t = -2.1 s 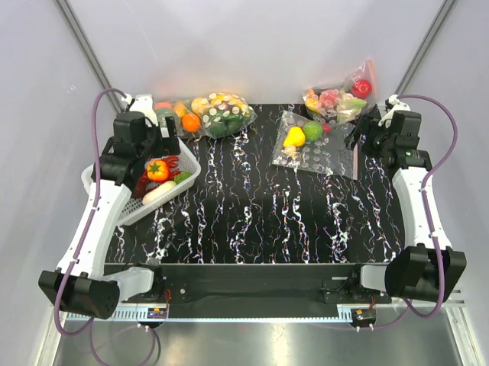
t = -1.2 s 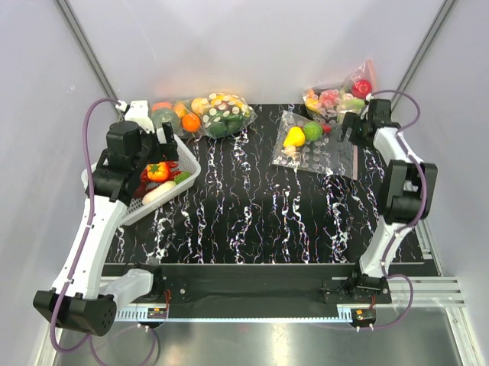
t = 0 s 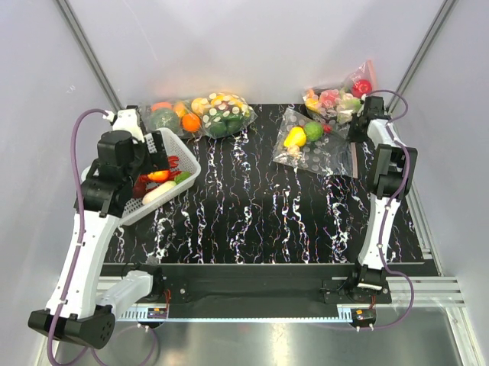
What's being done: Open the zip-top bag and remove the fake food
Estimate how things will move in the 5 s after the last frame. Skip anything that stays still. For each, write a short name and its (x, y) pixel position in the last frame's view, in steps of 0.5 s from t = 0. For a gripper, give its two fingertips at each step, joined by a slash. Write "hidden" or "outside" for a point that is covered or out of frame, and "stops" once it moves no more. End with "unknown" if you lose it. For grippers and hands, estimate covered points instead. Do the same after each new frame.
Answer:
clear dotted zip-top bag with yellow pear and green fruit: (315, 145) (308, 148) (300, 147) (290, 148) (287, 150) (289, 154) (292, 157) (292, 159) (287, 160) stops
robot's left gripper: (133, 157)/(165, 153) (156, 150)/(186, 150) (246, 155)/(270, 168) (278, 154)/(299, 170) (280, 168)/(297, 184) (285, 179)/(285, 179) (281, 180)/(281, 180) stops
robot's right gripper: (347, 140)/(349, 141) (347, 151)/(347, 151) (333, 142)/(333, 142) (315, 154)/(315, 154) (314, 153)/(314, 153) (313, 140)/(329, 146) (323, 151)/(340, 161) (323, 158)/(338, 169) (320, 162)/(335, 173) (319, 157)/(334, 168) (318, 162)/(326, 169)

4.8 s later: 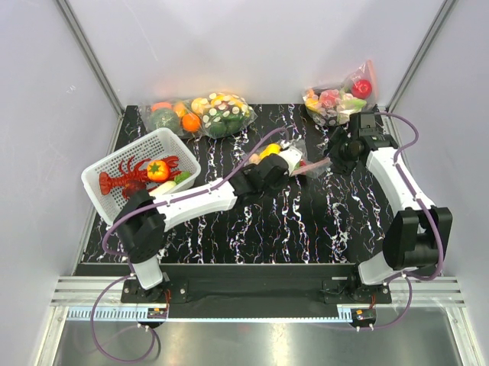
clear dotted zip-top bag with yellow pear and green fruit: (287, 160) (283, 162) (283, 155) (281, 176) (281, 189) (277, 192) (264, 200) (260, 205) (256, 210) stops
robot's left gripper: (277, 183)/(277, 183) (276, 178)/(286, 186) (243, 140)/(267, 156) (255, 129)/(272, 148) (273, 134)/(283, 154) (284, 155)/(285, 156) (275, 167)/(275, 167) (269, 184)/(269, 184) stops
robot's right gripper: (317, 158)/(331, 169) (317, 164)/(317, 164) (300, 119)/(300, 119) (286, 133)/(286, 133) (272, 144)/(272, 144) (269, 142)/(269, 142) (264, 152)/(264, 153) (266, 166)/(272, 167) (264, 155)/(270, 156) (265, 158)/(267, 159) (265, 161)/(265, 162)

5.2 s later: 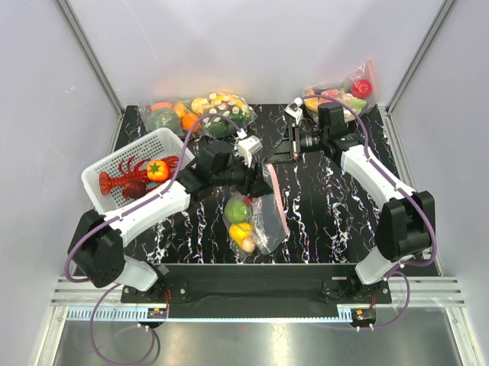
clear dotted zip-top bag with yellow pear and green fruit: (257, 214) (257, 216) (257, 218) (258, 218) (258, 218) (258, 218) (257, 219) (252, 218) (251, 214) (254, 202) (250, 189)
robot's left gripper: (264, 183)/(272, 190) (252, 166)/(265, 178) (262, 170)/(271, 177) (269, 173)/(269, 173) (270, 173)/(270, 173) (270, 173)/(270, 173) (270, 174)/(270, 174) (268, 171)/(268, 171) (267, 168)/(267, 168) (261, 153)/(261, 153) (248, 138)/(248, 138)
robot's right gripper: (265, 162)/(265, 162) (265, 165)/(266, 165) (266, 165)/(266, 166) (266, 164)/(267, 165) (267, 167)/(269, 169) (269, 169)/(269, 169) (271, 172)/(271, 172) (271, 173)/(271, 173) (271, 177)/(272, 177) (274, 186)/(274, 186) (277, 189)/(277, 189)

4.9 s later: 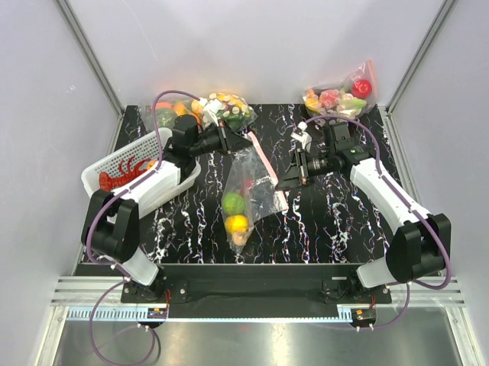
clear dotted zip-top bag with yellow pear and green fruit: (251, 191) (247, 181) (243, 185) (246, 185) (247, 185) (247, 185) (247, 185) (247, 184) (249, 173) stops
robot's left gripper: (251, 142)/(251, 142) (244, 133)/(244, 133) (243, 137)/(243, 137) (244, 137)/(244, 137) (244, 138)/(244, 138) (244, 138)/(244, 138) (244, 138)/(244, 138) (242, 140)/(244, 140) (239, 140)/(254, 144) (248, 151)/(265, 154) (252, 151)/(270, 156)
robot's right gripper: (276, 188)/(277, 188) (279, 191)/(280, 191) (277, 183)/(286, 184) (271, 168)/(281, 170) (267, 165)/(276, 166) (261, 171)/(269, 172) (252, 173)/(260, 173) (248, 169)/(248, 169) (253, 154)/(253, 154) (254, 159)/(254, 159) (257, 160)/(257, 160)

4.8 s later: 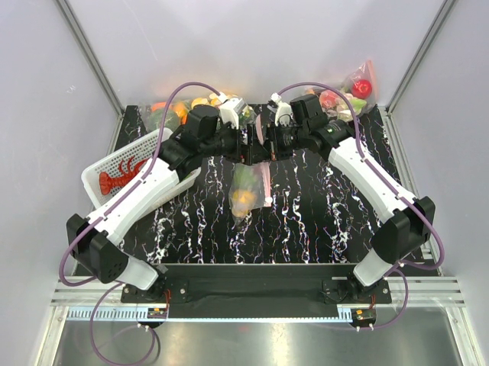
clear dotted zip-top bag with yellow pear and green fruit: (251, 174) (251, 174) (251, 174) (249, 172) (249, 172) (250, 172) (251, 173) (251, 172) (266, 162) (275, 166) (279, 175)
robot's left gripper: (252, 152)/(270, 156) (246, 157)/(265, 162) (252, 164)/(272, 171) (257, 165)/(267, 168) (256, 165)/(266, 168) (251, 160)/(269, 165) (252, 159)/(270, 165) (260, 162)/(263, 163) (259, 146)/(259, 146) (248, 146)/(248, 146) (230, 165)/(242, 168)
robot's right gripper: (256, 160)/(256, 160) (257, 160)/(257, 160) (257, 159)/(257, 159) (258, 159)/(258, 159) (260, 159)/(260, 159) (260, 159)/(260, 159) (260, 160)/(260, 160) (260, 160)/(260, 160) (281, 159)/(281, 159) (299, 140)/(299, 140) (278, 163)/(278, 163)

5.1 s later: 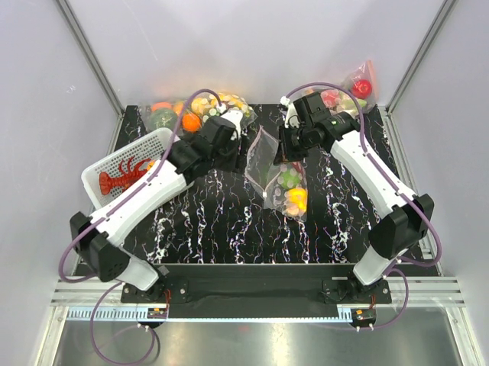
clear dotted zip-top bag with yellow pear and green fruit: (279, 175) (280, 177) (280, 177) (279, 180) (281, 185) (289, 186) (293, 188) (295, 191) (294, 193) (288, 197) (285, 200)
robot's left gripper: (227, 158)/(245, 163) (249, 148)/(263, 152) (255, 161)/(267, 164) (251, 167)/(263, 169) (253, 175)/(266, 179) (260, 182)/(272, 186) (264, 187)/(276, 191) (265, 189)/(277, 194) (265, 193)/(276, 197) (259, 202)/(271, 206) (253, 206)/(265, 211)
robot's right gripper: (275, 163)/(275, 163) (271, 164)/(271, 164) (270, 165)/(270, 165) (269, 165)/(269, 165) (264, 163)/(280, 162) (302, 161)/(319, 166) (313, 177)/(326, 181) (322, 181)/(329, 184) (319, 188)/(325, 191) (302, 193)/(308, 194) (298, 187)/(311, 189)

